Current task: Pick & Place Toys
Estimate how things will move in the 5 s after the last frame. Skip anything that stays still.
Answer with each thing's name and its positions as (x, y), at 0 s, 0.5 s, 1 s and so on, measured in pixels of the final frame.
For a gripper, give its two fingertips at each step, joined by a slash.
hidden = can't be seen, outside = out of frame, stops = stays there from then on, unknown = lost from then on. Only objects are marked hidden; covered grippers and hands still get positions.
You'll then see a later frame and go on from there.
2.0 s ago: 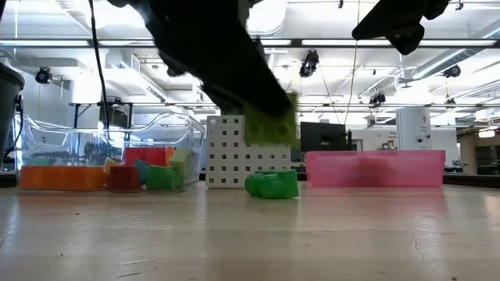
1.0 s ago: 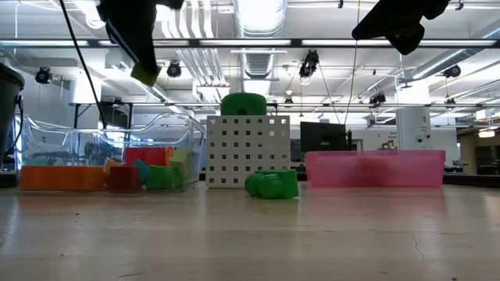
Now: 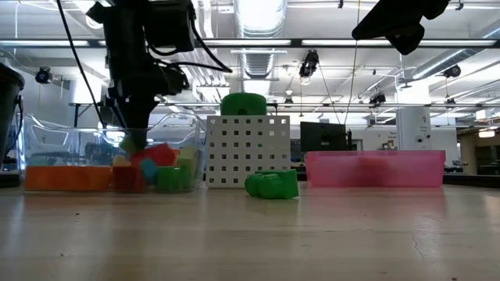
lime green toy block: (131, 144) (125, 148) (120, 152) stops
robot's left gripper: (139, 146)/(141, 147) (138, 147)/(141, 147) (124, 154)/(128, 155) (124, 154)/(132, 155) (126, 154)/(133, 155) (129, 147)/(136, 147) (144, 123)/(151, 119) (184, 80)/(183, 72) (210, 69)/(210, 63) (255, 55)/(253, 46) (278, 70)/(274, 41)

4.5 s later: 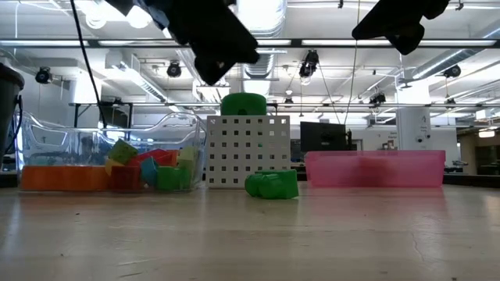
green two-stud toy block: (272, 184) (272, 184) (272, 184) (272, 184) (272, 184) (267, 184) (255, 184) (243, 173) (209, 122) (176, 70) (159, 83)
robot's left gripper: (255, 55)/(253, 46) (278, 70)/(274, 41) (293, 119)/(292, 96) (292, 156)/(285, 155) (289, 157)/(282, 163) (286, 181)/(281, 191) (272, 199)/(267, 207) (268, 202)/(266, 206) (264, 138)/(264, 131) (204, 72)/(208, 64) (169, 112)/(179, 108)

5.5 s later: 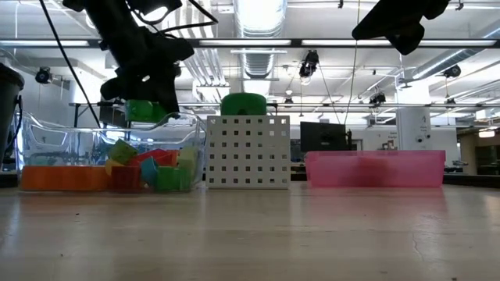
green two-stud toy block: (147, 111) (145, 123) (145, 130) (143, 142) (141, 155) stops
robot's left gripper: (165, 123)/(176, 118) (165, 132)/(177, 128) (163, 140)/(174, 136) (158, 143)/(179, 134) (159, 141)/(185, 128) (170, 81)/(173, 72) (160, 56)/(160, 54) (134, 26)/(132, 23) (113, 35)/(110, 32) (99, 65)/(95, 63) (99, 64)/(95, 62)
robot's right gripper: (354, 37)/(354, 37) (354, 37)/(354, 37) (354, 37)/(354, 37) (354, 37)/(354, 37) (354, 37)/(354, 37) (354, 37)/(354, 37) (353, 37)/(353, 37) (362, 22)/(362, 23) (415, 11)/(414, 11) (429, 26)/(429, 26) (434, 38)/(433, 39)

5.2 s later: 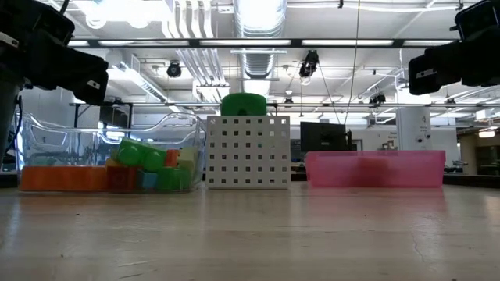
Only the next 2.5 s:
robot's left gripper: (104, 66)/(101, 64) (103, 78)/(99, 76) stops

